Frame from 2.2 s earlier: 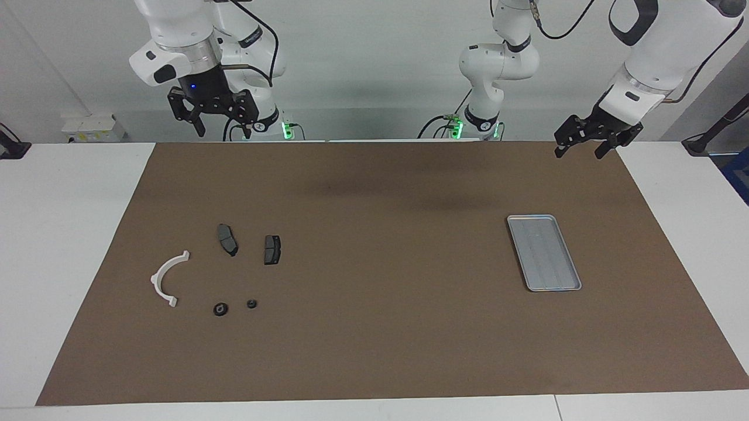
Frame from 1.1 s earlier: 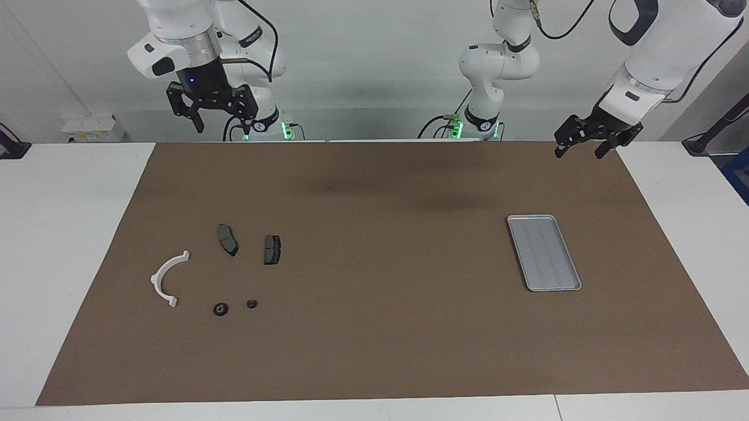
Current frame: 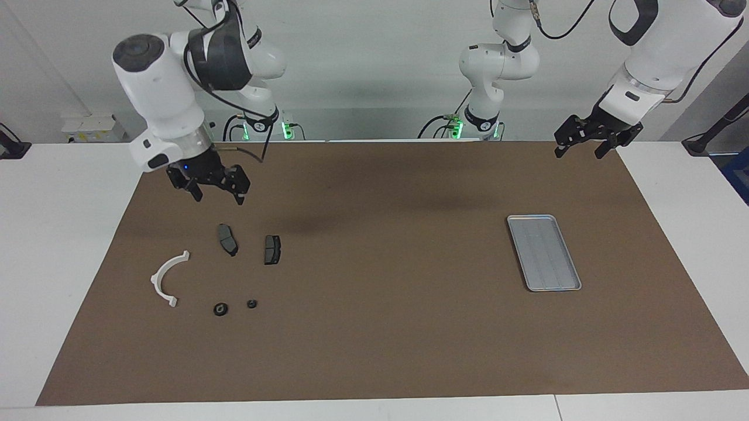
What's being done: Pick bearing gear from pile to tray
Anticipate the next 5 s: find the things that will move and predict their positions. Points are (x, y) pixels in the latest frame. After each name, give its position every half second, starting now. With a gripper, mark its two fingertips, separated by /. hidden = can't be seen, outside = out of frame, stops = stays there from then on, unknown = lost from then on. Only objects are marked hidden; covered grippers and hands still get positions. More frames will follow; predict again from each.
small black bearing gear: (252, 304) (252, 304) (252, 304) (252, 304) (252, 304) (250, 301) (265, 271) (335, 217) (394, 222) (403, 245) (400, 248)
robot's left gripper: (560, 154)/(598, 155) (560, 154)/(598, 155) (561, 155)/(598, 155) (569, 157)/(605, 156) (568, 157)/(604, 156) (568, 158)/(604, 155) (566, 159)/(602, 156) (565, 166)/(600, 162) (564, 170)/(599, 167) (560, 175)/(595, 171) (558, 176)/(592, 172)
robot's right gripper: (201, 198)/(240, 202) (216, 268)/(247, 272) (228, 289)/(258, 296) (233, 298)/(261, 306) (239, 302)/(255, 307) (242, 307)/(250, 310) (248, 273)/(257, 275) (333, 207)/(341, 211) (388, 217)/(395, 221) (396, 248)/(402, 252) (395, 248)/(403, 253)

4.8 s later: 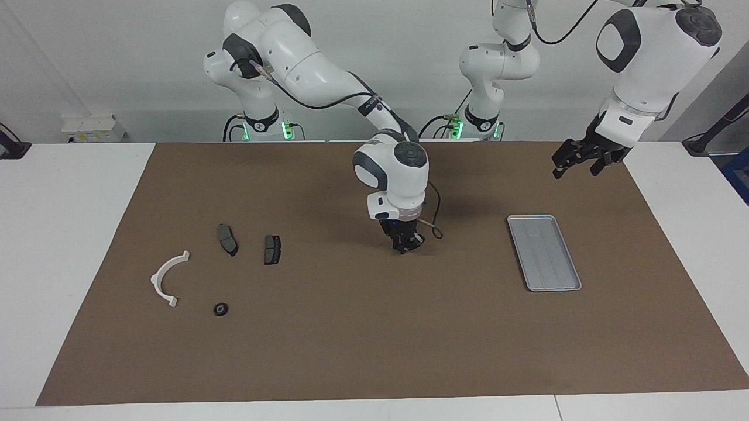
small black bearing gear: (400, 248) (399, 247) (399, 247) (399, 247) (399, 247) (399, 247) (405, 246) (418, 245) (495, 231) (547, 225) (548, 225)
larger black bearing gear: (220, 309) (220, 309) (220, 309) (220, 309) (220, 309) (220, 309) (220, 306) (220, 301) (246, 264) (359, 228) (401, 245)
robot's left gripper: (559, 176)/(593, 172) (556, 176)/(590, 172) (461, 195)/(495, 188) (404, 242)/(434, 234) (383, 246)/(412, 239) (384, 247)/(412, 239) (388, 248)/(410, 242) (397, 247)/(404, 245) (490, 230)/(498, 228) (562, 222)/(569, 222) (543, 220)/(550, 220)
robot's right gripper: (396, 249)/(402, 253) (373, 241)/(392, 257) (270, 244)/(304, 260) (198, 285)/(232, 291) (198, 300)/(231, 307) (200, 309)/(232, 316) (209, 312)/(225, 317) (211, 311)/(223, 314) (227, 264)/(240, 268) (359, 219)/(370, 225) (395, 245)/(404, 251)

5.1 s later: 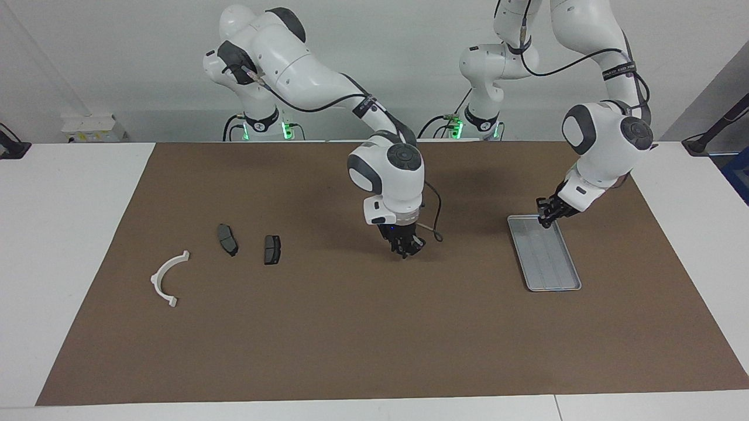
small black bearing gear: (545, 225) (541, 230) (536, 235) stops
larger black bearing gear: (404, 253) (401, 253) (399, 253) (399, 253) (399, 253) (399, 253) (399, 253) (398, 253) (413, 255) (498, 246) (567, 240)
robot's left gripper: (542, 222)/(549, 222) (538, 228)/(545, 227) (533, 234)/(540, 234) (521, 233)/(537, 232) (434, 222)/(465, 215) (392, 241)/(418, 233) (392, 257)/(418, 248) (392, 259)/(413, 251) (403, 259)/(413, 255) (502, 247)/(514, 244) (569, 247)/(581, 246)
robot's right gripper: (395, 251)/(404, 257) (392, 255)/(402, 261) (360, 254)/(386, 273) (269, 249)/(303, 261) (247, 250)/(283, 259) (198, 227)/(240, 227) (189, 150)/(233, 152) (198, 150)/(240, 150) (203, 150)/(244, 149) (200, 158)/(241, 158) (195, 156)/(237, 157)

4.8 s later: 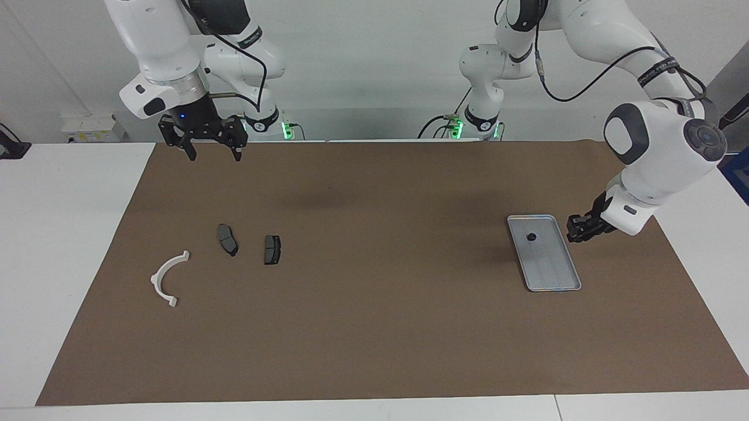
larger black bearing gear: (575, 236) (551, 249) (546, 252) (542, 254) stops
robot's left gripper: (571, 239)/(583, 237) (548, 254)/(559, 253) (543, 256)/(554, 255) (539, 257)/(550, 256) (535, 258)/(545, 257) (550, 244)/(582, 242) (597, 179)/(629, 171) (575, 151)/(611, 146) stops

